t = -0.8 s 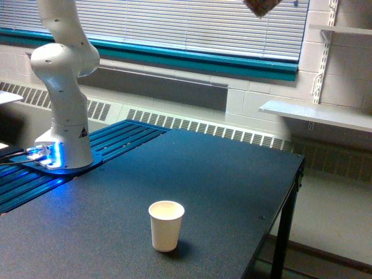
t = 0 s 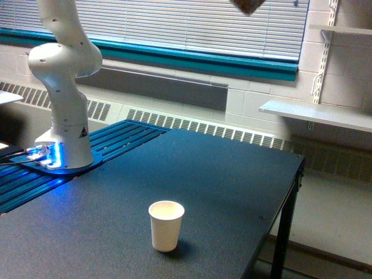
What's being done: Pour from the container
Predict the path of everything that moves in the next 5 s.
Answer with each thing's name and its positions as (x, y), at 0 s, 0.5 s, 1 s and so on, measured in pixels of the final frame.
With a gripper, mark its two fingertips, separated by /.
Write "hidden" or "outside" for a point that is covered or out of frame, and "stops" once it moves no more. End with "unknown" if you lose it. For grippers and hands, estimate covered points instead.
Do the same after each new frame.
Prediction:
clear plastic container: (251, 1) (226, 28) (199, 60) (169, 99) (148, 124) (141, 139) (132, 149) (129, 155) (128, 159) (129, 162) (129, 165)
brown almonds: (248, 3) (219, 40) (189, 77) (160, 113) (138, 136) (131, 149) (123, 159) (120, 163) (119, 166) (121, 168) (123, 170)
gripper: outside (228, 27)/(230, 27) (192, 77)/(194, 77) (162, 117)/(164, 116) (143, 131)/(145, 131) (136, 147)/(138, 146) (129, 155)/(131, 155) (123, 162)/(125, 162) (124, 164)/(126, 164) (126, 165)/(128, 166) (125, 167)/(127, 168)

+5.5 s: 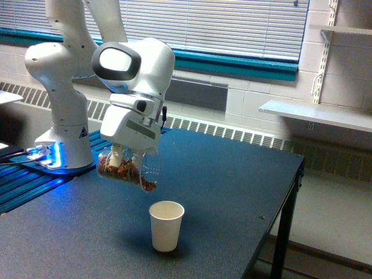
clear plastic container: (129, 166) (131, 166) (136, 166) (134, 166) (134, 166) (134, 166) (136, 164) (135, 163) stops
brown almonds: (124, 171) (126, 171) (133, 172) (133, 174) (132, 173) (132, 173) (135, 173) (137, 176) (145, 185) (156, 202) (164, 217)
gripper: (125, 168)/(127, 169) (127, 168)/(129, 168) (132, 167)/(134, 168) (131, 168)/(133, 169) (129, 167)/(131, 168) (131, 166)/(132, 167) (133, 163)/(134, 164) (131, 163)/(133, 164) (130, 162)/(131, 163) stops

